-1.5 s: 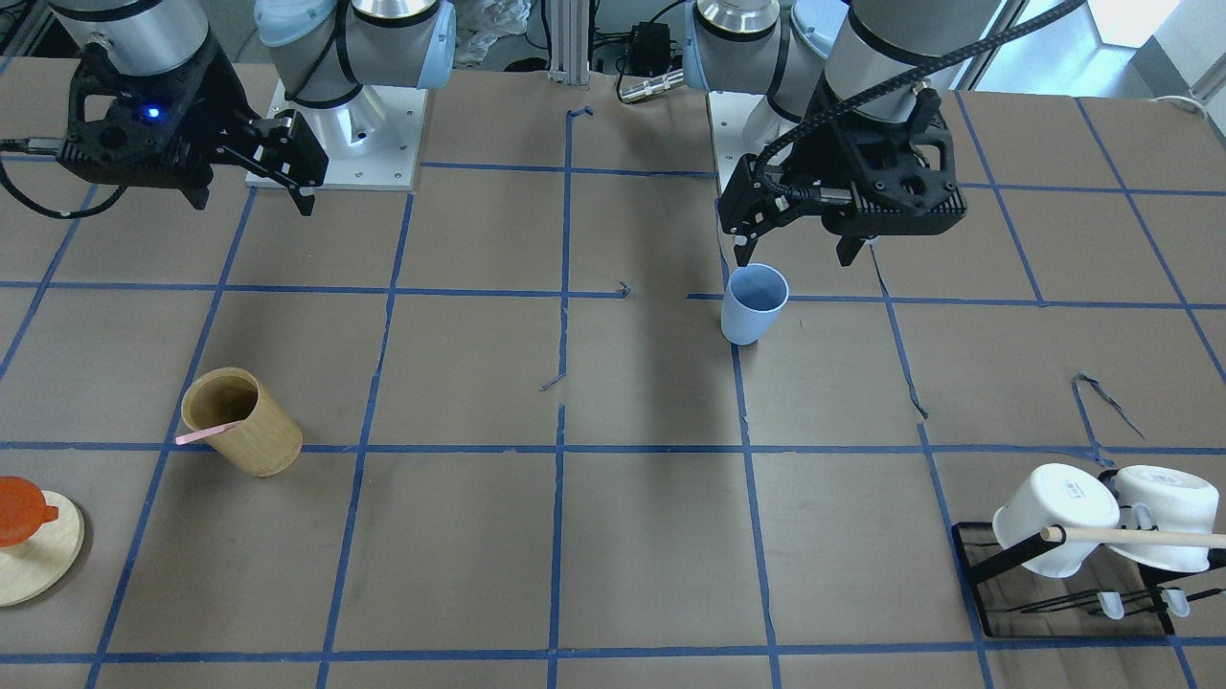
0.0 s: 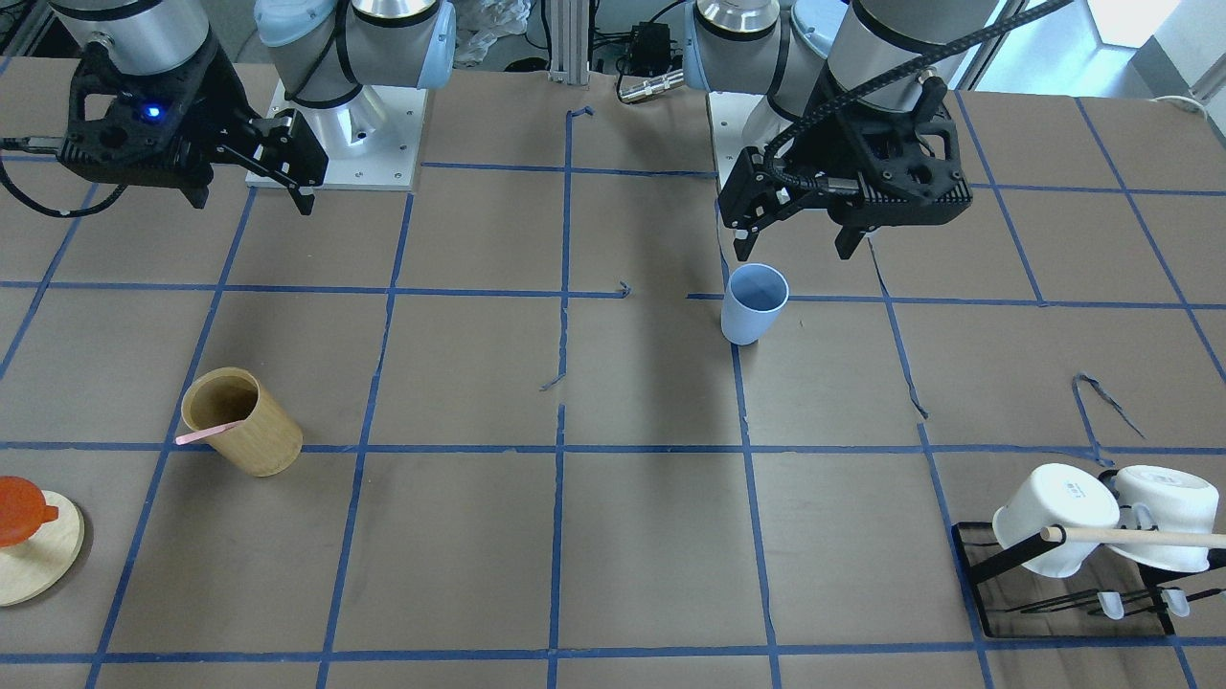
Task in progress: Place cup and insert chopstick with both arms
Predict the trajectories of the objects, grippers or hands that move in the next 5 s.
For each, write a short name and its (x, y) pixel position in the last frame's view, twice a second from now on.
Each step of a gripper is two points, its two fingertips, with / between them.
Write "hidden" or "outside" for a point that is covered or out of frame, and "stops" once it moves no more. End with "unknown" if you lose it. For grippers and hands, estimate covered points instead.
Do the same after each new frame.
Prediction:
robot's left gripper: (841, 249)/(748, 251) (845, 248)/(751, 251) (845, 248)/(751, 251) (844, 248)/(751, 251) (844, 248)/(750, 251) (841, 250)/(748, 253) (840, 253)/(748, 256) (816, 270)/(731, 275) (777, 291)/(708, 297) (766, 288)/(703, 295) (753, 292)/(717, 296)
robot's right gripper: (305, 208)/(207, 202) (304, 208)/(206, 202) (304, 208)/(206, 202) (303, 208)/(205, 201) (303, 207)/(205, 201) (305, 207)/(207, 201) (302, 208)/(204, 202) (290, 252)/(191, 245) (281, 350)/(180, 346) (251, 386)/(149, 397) (229, 425)/(131, 442)

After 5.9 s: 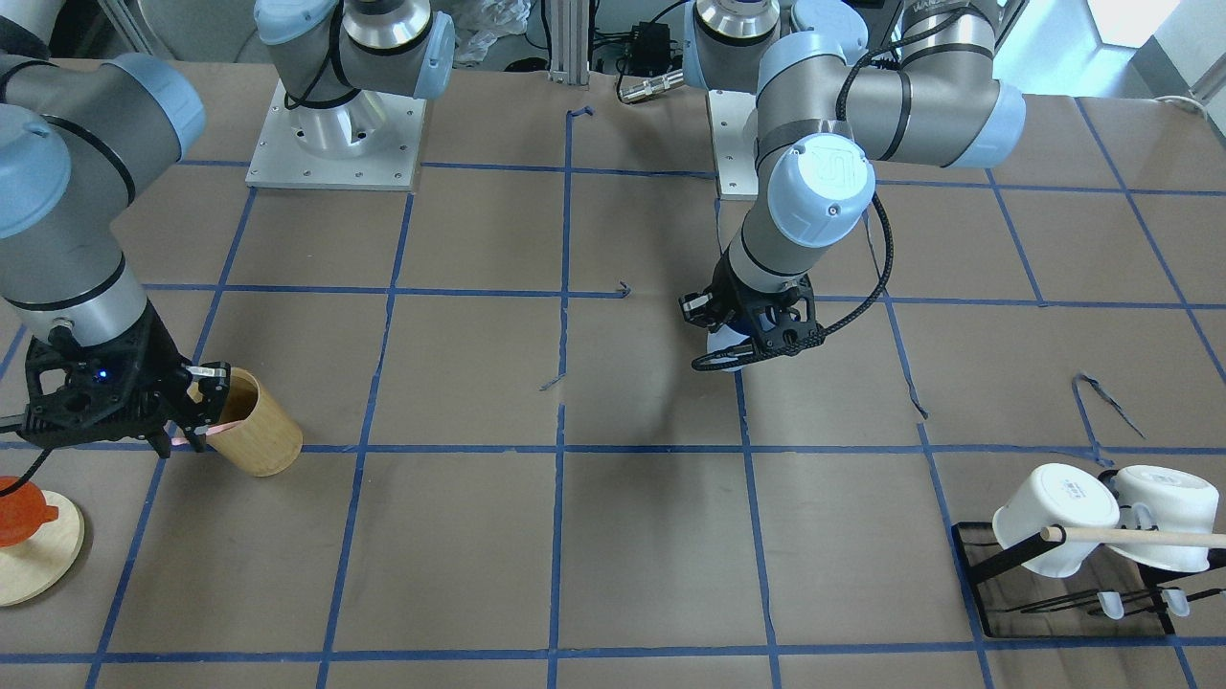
light blue cup: (732, 335) (632, 372) (588, 411) (545, 451) stops
pink chopstick: (213, 431) (212, 429) (210, 424) (209, 419) (195, 411) (230, 402) (376, 408) (474, 417) (537, 425) (552, 447) (552, 471)
robot's left gripper: (684, 335)/(681, 336) (580, 368)/(577, 369) (547, 426)/(543, 427) (555, 426)/(513, 440) (571, 421)/(492, 442) (670, 324)/(578, 328) (846, 260)/(750, 256) (873, 248)/(777, 245) (883, 243)/(788, 242) stops
robot's right gripper: (201, 444)/(169, 450) (208, 446)/(181, 452) (196, 448)/(187, 450) (178, 436)/(168, 438) (149, 411)/(138, 413) (188, 397)/(176, 400) (364, 394)/(352, 398) (542, 399)/(533, 403) (564, 409)/(555, 413) (573, 392)/(527, 411) (491, 338)/(392, 360)

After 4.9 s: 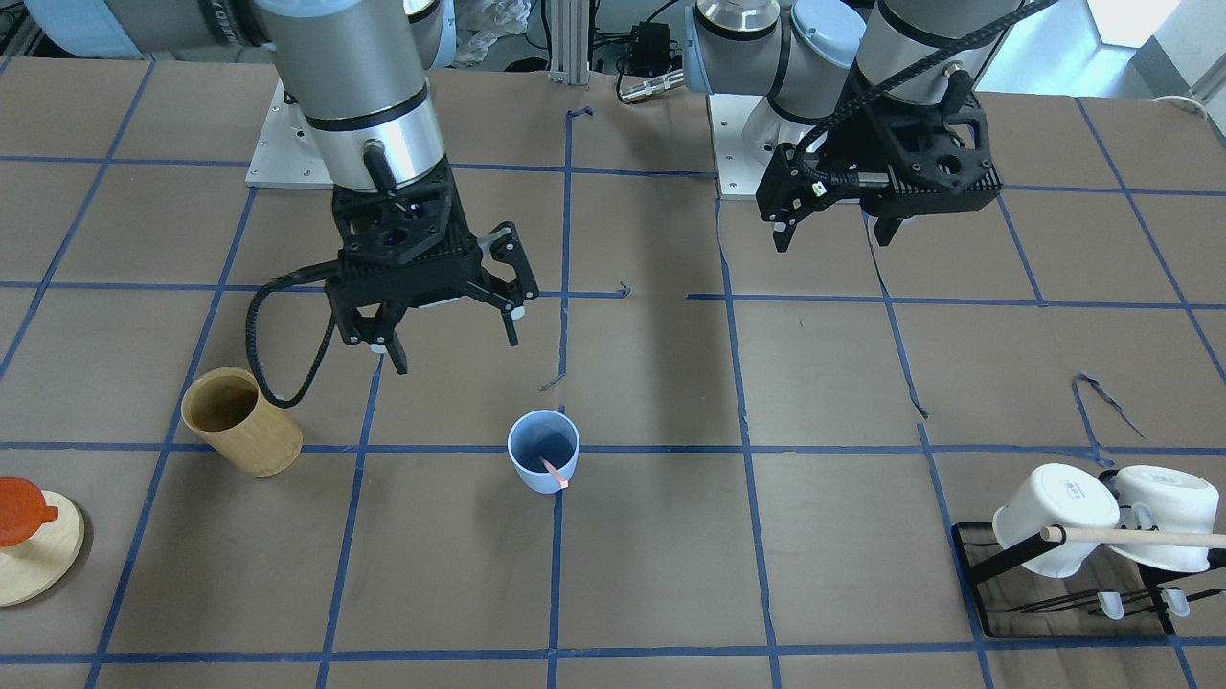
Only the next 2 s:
robot's right gripper: (509, 343)/(411, 368) (386, 295)/(291, 302) (364, 261)/(270, 264) (357, 230)/(264, 231) (343, 228)/(249, 227)

